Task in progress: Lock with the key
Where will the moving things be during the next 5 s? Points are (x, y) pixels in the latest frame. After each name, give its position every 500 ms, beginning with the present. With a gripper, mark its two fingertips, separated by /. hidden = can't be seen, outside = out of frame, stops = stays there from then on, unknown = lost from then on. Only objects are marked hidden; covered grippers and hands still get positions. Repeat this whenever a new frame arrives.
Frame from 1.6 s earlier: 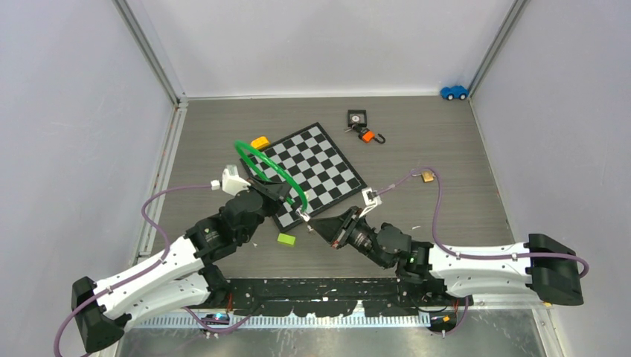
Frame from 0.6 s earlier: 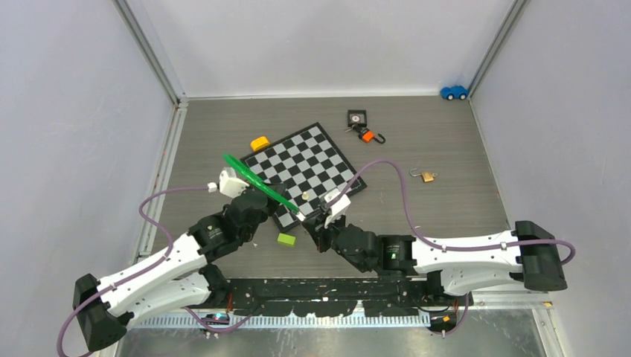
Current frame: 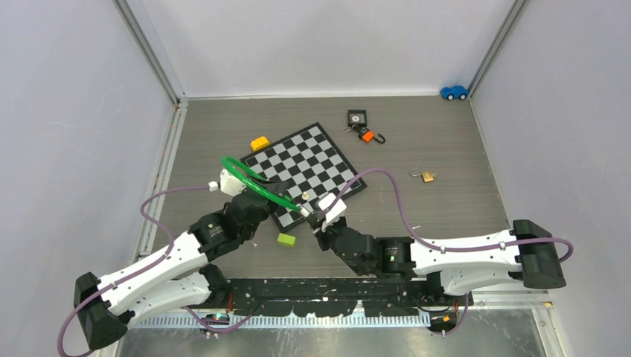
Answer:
green cable lock: (261, 185) (264, 182) (265, 180) (266, 182) (268, 184) (273, 189) (278, 193) (279, 191) (281, 189) (283, 183) (286, 177)
small silver key: (309, 216) (312, 211) (314, 208) (314, 210) (314, 213) (318, 220) (322, 228) (324, 227) (325, 226) (326, 219) (326, 212)
robot's left gripper: (283, 185)/(285, 183) (286, 181)/(287, 178) (284, 180)/(286, 178) (283, 179)/(284, 177) (286, 184)/(288, 181) (293, 192)/(295, 189) (294, 198)/(296, 195) (295, 200)/(296, 198) (286, 193)/(291, 183) (288, 188)/(297, 174) (297, 184)/(307, 172)
robot's right gripper: (312, 215)/(312, 215) (316, 207)/(316, 207) (315, 204)/(315, 204) (315, 203)/(315, 203) (317, 211)/(317, 211) (323, 222)/(323, 222) (325, 227)/(325, 227) (326, 230)/(326, 230) (326, 226)/(326, 226) (327, 214)/(327, 214) (326, 209)/(326, 209)

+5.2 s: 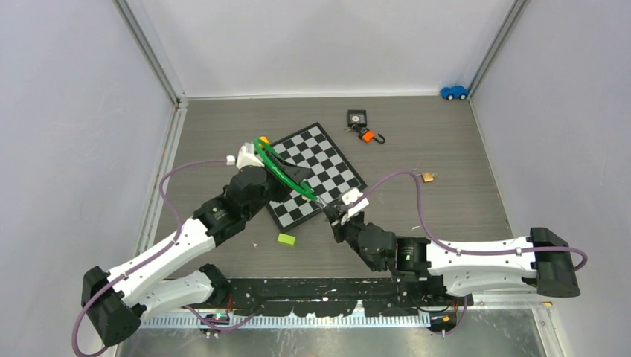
green cable lock: (287, 174) (283, 172) (280, 170) (282, 164) (283, 158) (284, 163) (283, 167) (270, 164) (257, 162) (244, 162) (233, 162)
small silver key: (326, 208) (328, 203) (329, 199) (326, 200) (323, 201) (321, 211) (318, 218) (311, 215) (304, 212) (296, 208) (288, 205)
robot's left gripper: (298, 182)/(308, 171) (301, 182)/(314, 170) (312, 184)/(320, 176) (313, 182)/(320, 174) (313, 181)/(316, 177) (314, 179)/(315, 177) (314, 190)/(316, 189) (309, 187)/(311, 186) (287, 173)/(289, 172) (275, 171)/(276, 170) (271, 170)/(273, 169)
robot's right gripper: (327, 206)/(327, 206) (333, 201)/(333, 201) (331, 195)/(331, 195) (330, 193)/(330, 193) (322, 197)/(322, 197) (321, 199)/(324, 198) (326, 205)/(343, 195) (339, 204)/(350, 205) (326, 205)/(331, 210) (310, 202)/(310, 209) (289, 197)/(282, 207)

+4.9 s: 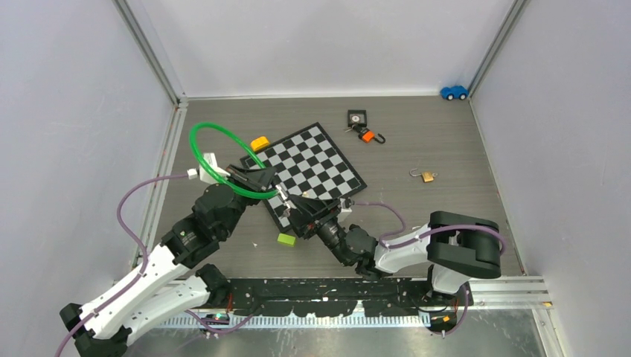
robot's right gripper: (289, 196)/(283, 206) (289, 205)/(282, 216) (282, 209)/(274, 220) (287, 209)/(282, 216) (293, 206)/(288, 212) (288, 207)/(284, 213) (288, 205)/(285, 209) (286, 205)/(282, 209) (286, 204)/(284, 206) (290, 204)/(288, 206) (293, 208)/(292, 210)

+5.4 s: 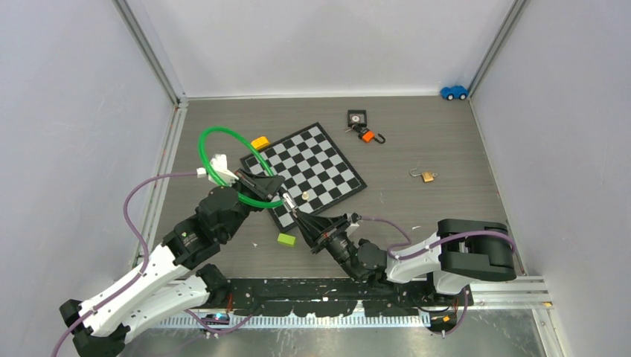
green cable lock: (242, 169) (238, 167) (232, 166) (230, 165) (230, 165) (229, 165) (228, 165) (233, 167) (237, 169) (242, 170) (246, 170)
robot's left gripper: (278, 177)/(279, 175) (270, 174)/(272, 172) (267, 173)/(269, 171) (266, 173)/(268, 171) (266, 173)/(267, 171) (266, 173)/(267, 171) (265, 173)/(266, 171) (266, 173)/(267, 172) (270, 175)/(271, 174) (274, 172)/(276, 171) (274, 173)/(276, 172)
robot's right gripper: (296, 213)/(294, 215) (300, 217)/(295, 225) (311, 214)/(312, 218) (297, 215)/(310, 208) (289, 219)/(300, 211) (285, 208)/(293, 203) (283, 206)/(287, 203) (286, 205)/(286, 205) stops

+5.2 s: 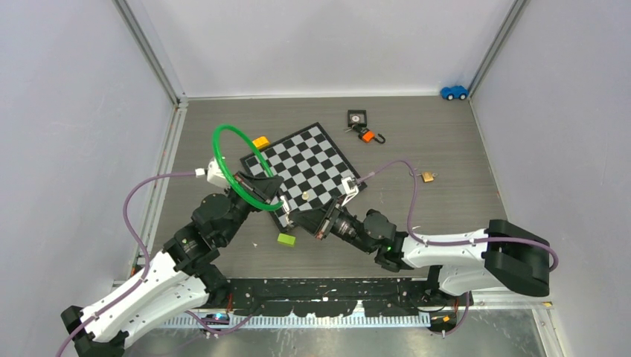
green cable lock: (247, 170) (248, 175) (244, 176) (241, 178) (255, 173) (291, 159) (317, 181) (323, 185) (327, 187) stops
small silver key: (290, 217) (289, 222) (289, 218) (287, 215) (294, 213) (294, 220) (304, 219) (312, 217) stops
robot's left gripper: (277, 176)/(279, 175) (278, 184)/(280, 183) (271, 177)/(272, 176) (265, 183)/(270, 180) (267, 179)/(276, 173) (297, 170)/(301, 170) (293, 179)/(298, 179) (275, 193)/(290, 192) (279, 215)/(291, 205) (292, 211)/(302, 199) (295, 215)/(304, 202)
robot's right gripper: (290, 216)/(290, 216) (291, 224)/(291, 224) (289, 212)/(289, 212) (287, 215)/(287, 215) (295, 210)/(295, 210) (294, 219)/(294, 219) (312, 211)/(312, 211) (322, 211)/(322, 211) (321, 211)/(321, 211) stops

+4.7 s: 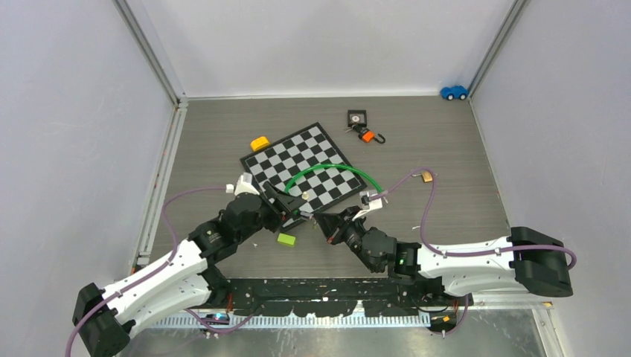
green cable lock: (332, 185) (331, 186) (328, 186) (329, 187) (327, 187) (326, 186) (330, 186) (329, 185) (321, 178) (309, 170) (301, 174)
small silver key: (314, 218) (313, 219) (311, 220) (310, 224) (304, 234) (297, 243) (296, 243) (295, 244) (301, 233) (311, 217) (313, 212)
robot's left gripper: (293, 213)/(303, 200) (294, 214)/(304, 201) (298, 217)/(304, 208) (300, 213)/(303, 208) (293, 216)/(297, 213) (290, 220)/(294, 218) (290, 218)/(295, 217) (290, 218)/(295, 217) (291, 215)/(296, 214) (296, 202)/(300, 202) (296, 198)/(300, 198)
robot's right gripper: (317, 214)/(317, 214) (317, 214)/(317, 214) (314, 216)/(314, 216) (313, 220)/(313, 220) (314, 229)/(326, 225) (362, 197)/(384, 199) (369, 200)/(388, 198) (370, 195)/(380, 194) (378, 194)/(379, 194) (353, 183)/(354, 183) (339, 192)/(340, 192)

